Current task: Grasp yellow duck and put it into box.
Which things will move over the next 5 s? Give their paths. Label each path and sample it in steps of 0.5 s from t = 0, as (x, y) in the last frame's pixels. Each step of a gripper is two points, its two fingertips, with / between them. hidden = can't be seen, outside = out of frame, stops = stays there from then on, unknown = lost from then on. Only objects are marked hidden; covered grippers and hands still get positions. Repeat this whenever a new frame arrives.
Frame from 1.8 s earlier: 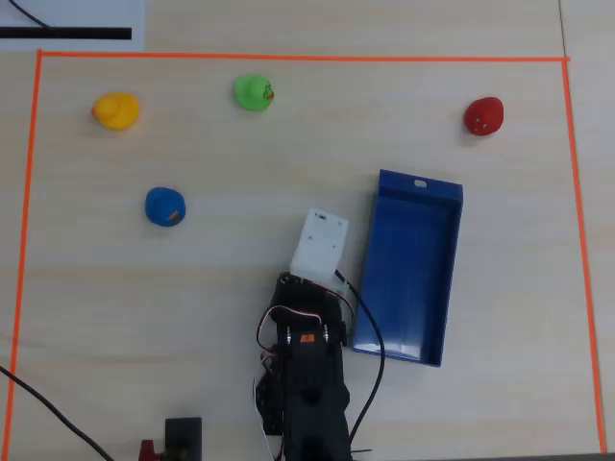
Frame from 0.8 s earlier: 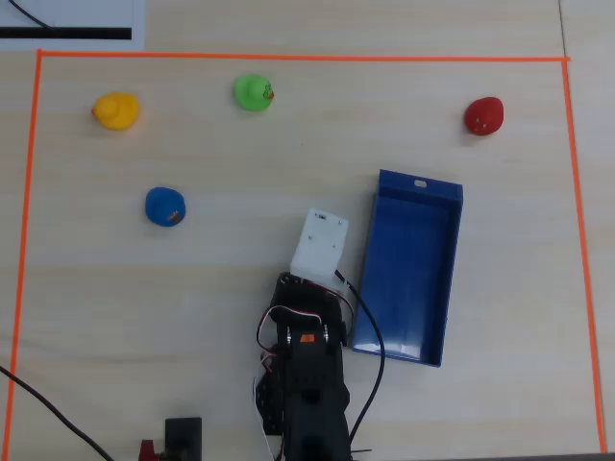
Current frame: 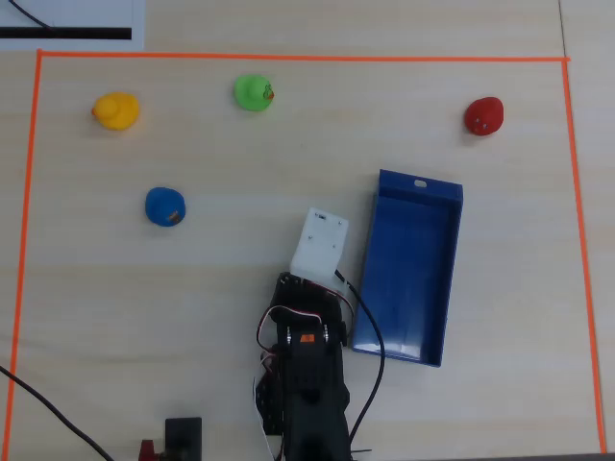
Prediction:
gripper: (302, 283)/(295, 281) (302, 283)/(295, 281) (302, 283)/(295, 281) (302, 283)/(295, 281) (302, 283)/(302, 283) (297, 252)/(286, 248) (265, 200)/(214, 181) (188, 192)/(132, 181) (166, 160)/(111, 152) (150, 133)/(96, 128) (150, 121)/(98, 124)

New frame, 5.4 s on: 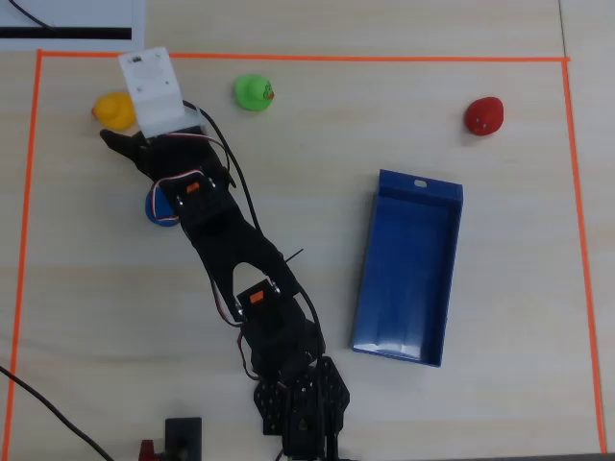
gripper: (157, 113)/(107, 124) (136, 104)/(87, 123) (113, 95)/(64, 120) (107, 88)/(61, 111) (102, 81)/(56, 102) (106, 82)/(60, 101) (110, 80)/(86, 90) (110, 80)/(106, 82) (119, 67)/(114, 69) (216, 34)/(210, 34) (409, 87)/(404, 85)

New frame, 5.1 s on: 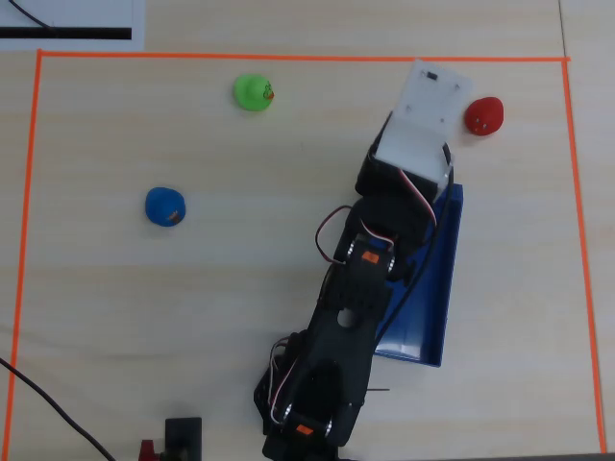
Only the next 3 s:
gripper: (426, 110)/(421, 107) (456, 194)/(452, 192) (446, 216)/(442, 214) (444, 220)/(423, 207) (387, 177)/(387, 176) (307, 278)/(307, 278) (309, 284)/(309, 284)

